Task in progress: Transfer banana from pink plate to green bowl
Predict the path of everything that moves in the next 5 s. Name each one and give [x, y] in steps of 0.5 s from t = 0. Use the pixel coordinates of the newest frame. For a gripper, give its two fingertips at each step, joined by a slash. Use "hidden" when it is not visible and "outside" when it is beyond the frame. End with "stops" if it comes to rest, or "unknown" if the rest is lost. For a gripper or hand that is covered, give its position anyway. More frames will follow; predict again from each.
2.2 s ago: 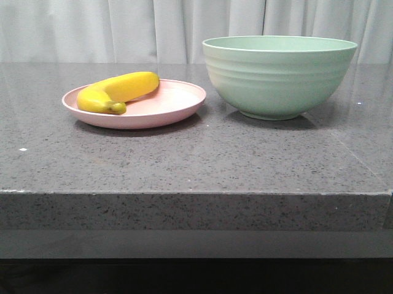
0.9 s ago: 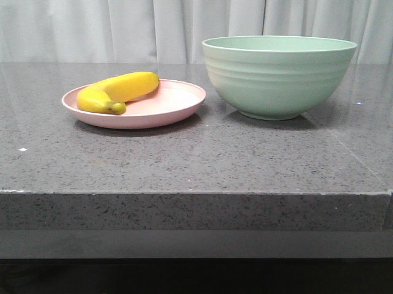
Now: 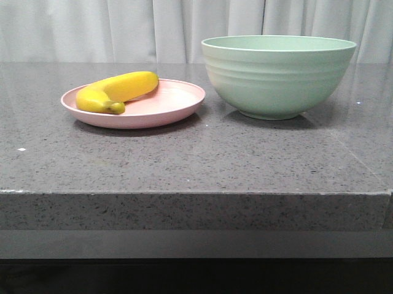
yellow banana: [117, 91] [117, 91] [117, 91] [117, 91] [117, 91] [119, 89] [123, 85] [128, 64] [136, 20] [139, 4] [139, 3]
robot's left gripper: outside outside outside [69, 40]/[107, 37] [77, 84]/[113, 85] [81, 105]/[116, 106] [89, 105]/[109, 106] [97, 64]/[116, 64] [133, 11]/outside [136, 8]/outside [141, 4]/outside

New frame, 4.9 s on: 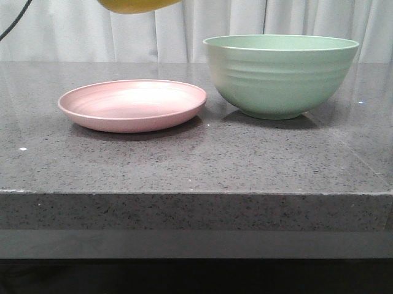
yellow banana: [139, 3] [141, 1] [141, 1] [140, 1] [138, 0] [133, 2] [157, 7] [213, 19] [269, 31] [274, 44] [270, 54]
robot's left gripper: [137, 7]/outside outside outside outside outside [142, 0]/outside outside outside stops

